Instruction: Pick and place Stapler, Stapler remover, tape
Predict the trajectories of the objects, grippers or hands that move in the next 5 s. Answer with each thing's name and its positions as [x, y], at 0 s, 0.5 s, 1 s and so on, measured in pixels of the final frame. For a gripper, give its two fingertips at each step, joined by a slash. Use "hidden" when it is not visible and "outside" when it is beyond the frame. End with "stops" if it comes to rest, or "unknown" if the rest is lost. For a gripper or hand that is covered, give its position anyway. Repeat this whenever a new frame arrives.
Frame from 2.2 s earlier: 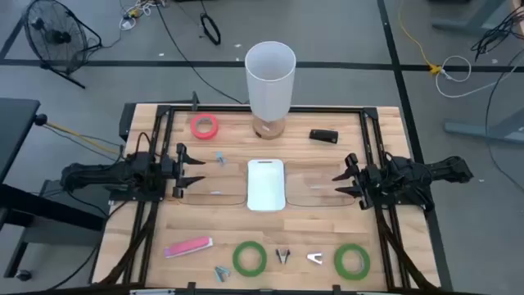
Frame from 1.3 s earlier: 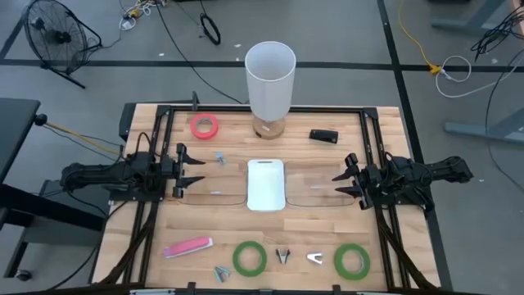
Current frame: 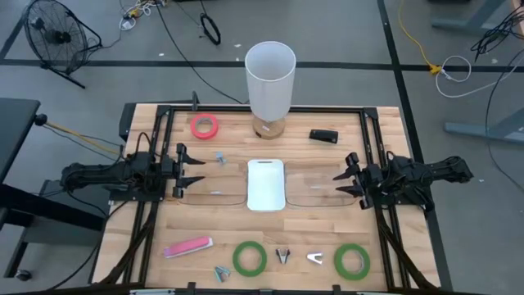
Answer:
black stapler: [323, 136] [323, 136] [323, 136] [323, 136] [323, 136] [323, 136] [323, 136] [323, 136] [323, 136] [322, 141] [319, 153]
robot's left gripper: [206, 164]/[205, 177] [206, 164]/[205, 177] [206, 164]/[205, 177] [205, 159]/[205, 172] [203, 154]/[205, 166] stops
robot's right gripper: [336, 188]/[333, 180] [338, 185]/[335, 176] [338, 181]/[335, 173] [346, 137]/[351, 131] [338, 120]/[345, 113] [332, 129]/[341, 117] [324, 137]/[332, 124] [324, 138]/[332, 125] [328, 136]/[330, 131] [327, 133]/[330, 128] [315, 137]/[317, 131]

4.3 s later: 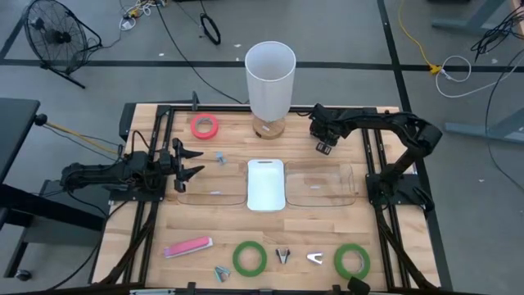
black stapler: [323, 136] [320, 148] [317, 160] [314, 172] [310, 177] [307, 177] [306, 176] [306, 176] [306, 176] [306, 176] hidden
robot's left gripper: [204, 155]/[205, 167] [204, 155]/[205, 167] [204, 155]/[205, 167] [204, 155]/[205, 167] [204, 155]/[205, 167] [204, 155]/[205, 167] [204, 155]/[204, 167] [204, 162]/[202, 173] [223, 192]/[221, 202] [202, 221]/[205, 231] [193, 242]/[196, 252]
robot's right gripper: [327, 137]/[330, 133] [321, 132]/[324, 127] [317, 155]/[318, 149] [317, 177]/[318, 170] [314, 177]/[315, 171] [312, 180]/[314, 169] [310, 181]/[313, 165] [305, 183]/[308, 168] [293, 169]/[296, 154] [296, 175]/[300, 160] [295, 187]/[298, 172]

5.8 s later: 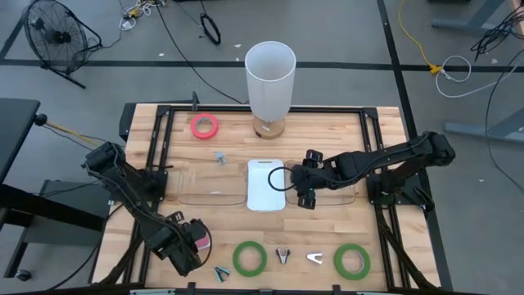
pink stapler: [188, 247] [189, 247] [189, 247] [189, 248] [188, 248] hidden hidden [203, 236] [219, 214] [228, 203] [234, 200]
robot's left gripper: [190, 238]/[193, 248] [191, 242]/[193, 252] [190, 239]/[192, 249] [187, 240]/[190, 250] [188, 242]/[191, 252] [190, 241]/[192, 250] [194, 241]/[195, 249] [206, 229]/[207, 239] [226, 203]/[226, 213] [229, 195]/[230, 204] [231, 195]/[232, 204]
robot's right gripper: [294, 188]/[298, 172] [294, 188]/[298, 172] [294, 188]/[298, 172] [294, 188]/[298, 173] [294, 188]/[297, 173] [293, 189]/[296, 173] [293, 196]/[296, 181] [291, 198]/[294, 182] [275, 208]/[275, 193] [257, 206]/[257, 189] [248, 212]/[246, 193]

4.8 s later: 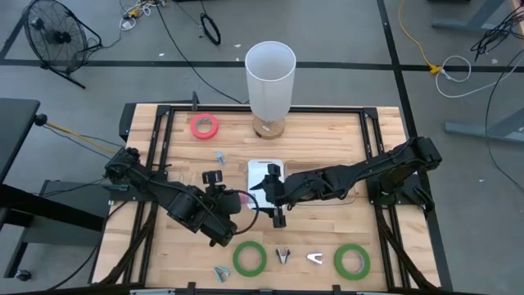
pink stapler: [232, 199] [237, 200] [243, 201] [248, 196] [260, 188] [296, 178] [317, 177] [317, 186] [316, 187] stops
robot's left gripper: [229, 195]/[230, 204] [234, 196]/[235, 205] [238, 196]/[238, 206] [240, 195]/[241, 206] [232, 188]/[234, 205] [227, 195]/[229, 209] stops
robot's right gripper: [252, 209]/[250, 191] [244, 209]/[243, 190] [244, 206]/[243, 192] [245, 201]/[245, 196] [266, 188]/[266, 183] [311, 173]/[312, 168] [328, 180]/[329, 176] [325, 189]/[326, 186] [324, 189]/[325, 186] [319, 190]/[321, 186] [318, 189]/[319, 185]

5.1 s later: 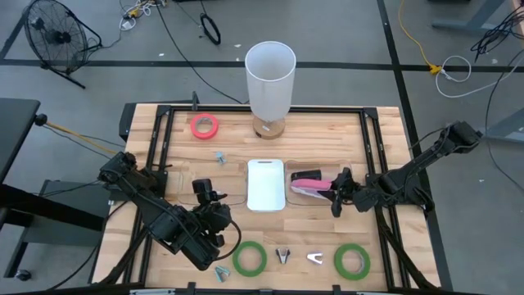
robot's left gripper: [227, 196]/[229, 209] [227, 196]/[229, 209] [227, 196]/[229, 209] [228, 196]/[231, 209] [229, 197]/[232, 210] [233, 200]/[237, 213] [234, 202]/[239, 214] stops
robot's right gripper: [317, 191]/[320, 185] [317, 193]/[320, 184] [316, 214]/[315, 206] [325, 255]/[325, 249] [337, 272]/[339, 264] [354, 283]/[356, 275] [354, 280]/[355, 271] [353, 279]/[354, 270] [351, 280]/[352, 272] [349, 276]/[350, 273] [343, 273]/[343, 270]

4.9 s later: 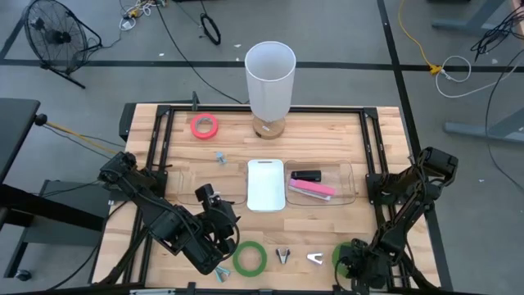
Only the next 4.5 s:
green tape roll: [350, 260] [331, 252] [293, 218] [270, 191] [268, 178] [268, 176] [267, 185] stops
robot's right gripper: [346, 275]/[346, 272] [328, 269]/[328, 266] [292, 236]/[291, 232] [267, 207]/[267, 204] [263, 192]/[264, 189] [263, 189]/[264, 187] [263, 195]/[265, 187] [259, 205]/[259, 199] [285, 259]/[283, 252] [312, 266]/[311, 258]

